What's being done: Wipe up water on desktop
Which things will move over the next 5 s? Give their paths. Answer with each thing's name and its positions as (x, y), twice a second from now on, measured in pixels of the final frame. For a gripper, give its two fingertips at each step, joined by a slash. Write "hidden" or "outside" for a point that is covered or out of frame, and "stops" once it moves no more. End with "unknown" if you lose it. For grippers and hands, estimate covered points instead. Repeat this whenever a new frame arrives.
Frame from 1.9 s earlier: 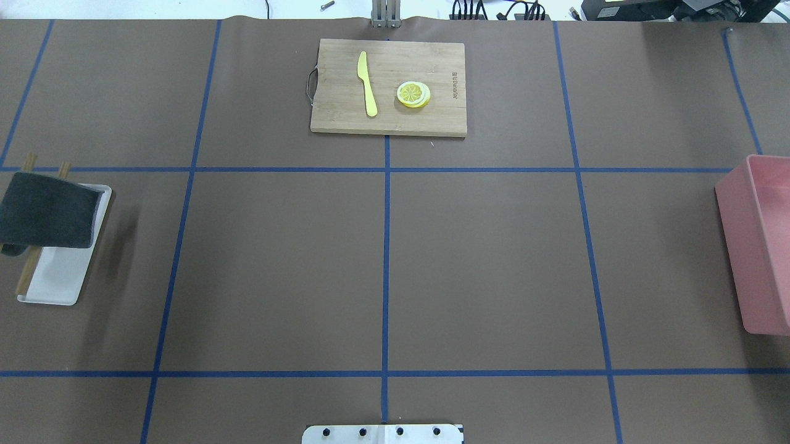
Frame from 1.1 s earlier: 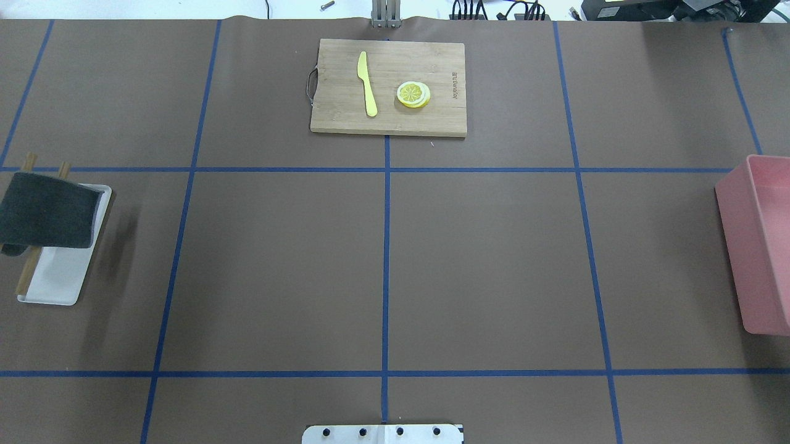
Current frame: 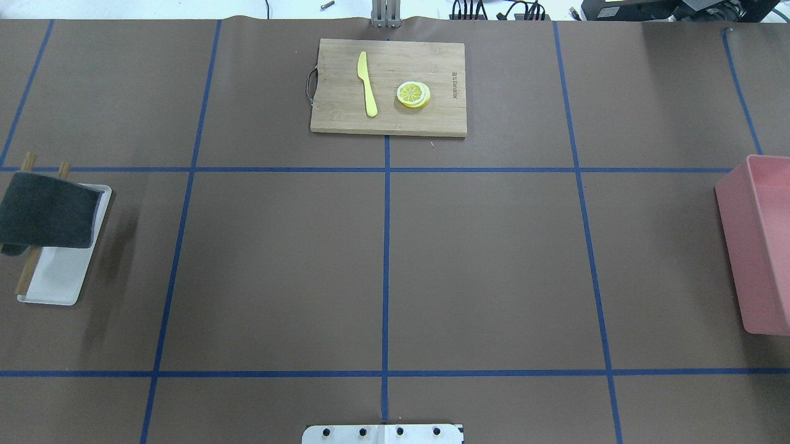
dark grey cloth: (47, 212) (47, 212) (47, 212) (47, 212) (47, 212) (45, 211) (43, 212) (43, 203) (54, 169) (91, 129) (152, 110)
left gripper: outside outside outside outside (20, 188)/(18, 196) (16, 189)/(15, 195) (13, 191)/(13, 195) (14, 180)/(14, 185) (26, 144)/(26, 149) (63, 100)/(63, 105) (126, 80)/(125, 85)

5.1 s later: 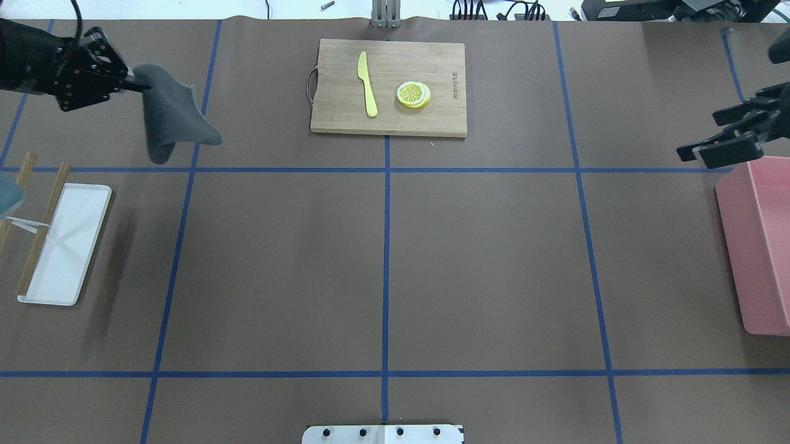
dark grey cloth: (174, 115) (265, 136) (347, 153) (392, 174) (414, 192) (415, 197) (416, 200) (416, 202) (417, 205) (454, 199) (496, 190)
left gripper: (149, 85)/(148, 90) (247, 107)/(246, 112) (333, 121)/(332, 126) (382, 138)/(380, 142) (408, 154)/(406, 159) (416, 163)/(413, 168) (410, 166)/(407, 172) (404, 169)/(401, 175) (399, 171)/(395, 179) (363, 137)/(329, 167) (290, 120)/(263, 146)
right gripper: (679, 153)/(715, 117) (565, 159)/(599, 131) (471, 188)/(478, 203) (430, 207)/(434, 226) (423, 205)/(429, 225) (430, 201)/(436, 223) (433, 202)/(437, 220) (436, 204)/(439, 217) (439, 205)/(441, 215) (464, 197)/(467, 204) (503, 185)/(505, 191)

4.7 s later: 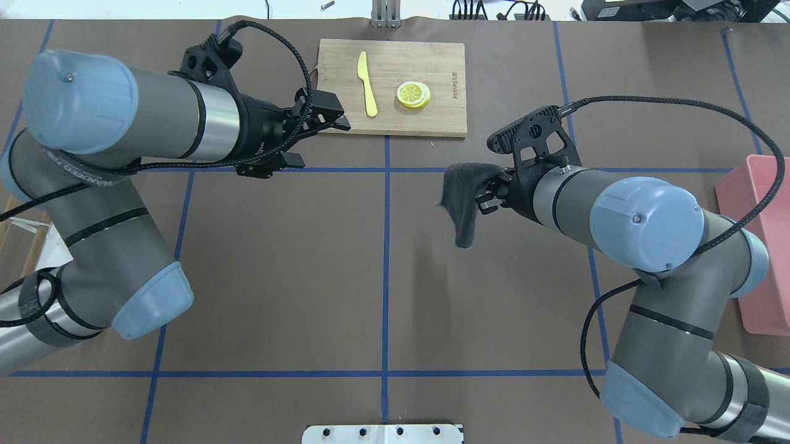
dark grey cloth: (468, 197) (513, 185) (551, 184) (580, 195) (591, 210) (550, 230) (474, 246) (415, 253) (431, 249) (515, 248) (587, 246)
left gripper: (349, 125)/(304, 163) (254, 117)/(237, 136) outside outside outside outside outside outside outside outside outside
right gripper: (474, 194)/(476, 200) (521, 179)/(523, 186) (558, 177)/(560, 183) (586, 187)/(588, 193) (588, 208)/(590, 214) (541, 230)/(543, 237) (467, 243)/(468, 250) (411, 250)/(412, 257) (442, 249)/(443, 257) (528, 248)/(529, 256) (599, 248)/(600, 255)

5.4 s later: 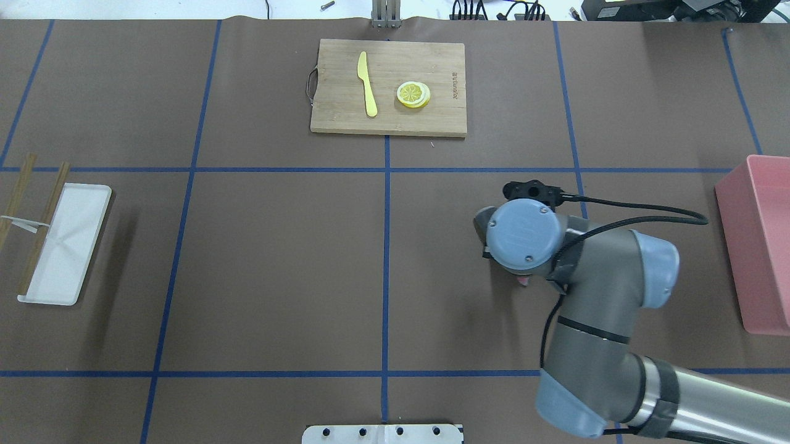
dark grey cloth: (506, 239) hidden hidden hidden (530, 274) (516, 253) (502, 232) (549, 181) (647, 160) hidden hidden
right gripper: (504, 244)/(505, 252) (406, 242)/(408, 249) (453, 260)/(454, 267) (516, 279)/(516, 287) (545, 279)/(545, 286) (526, 250)/(526, 256) (506, 220)/(507, 227) (567, 151)/(570, 159) (679, 130)/(683, 137) outside outside

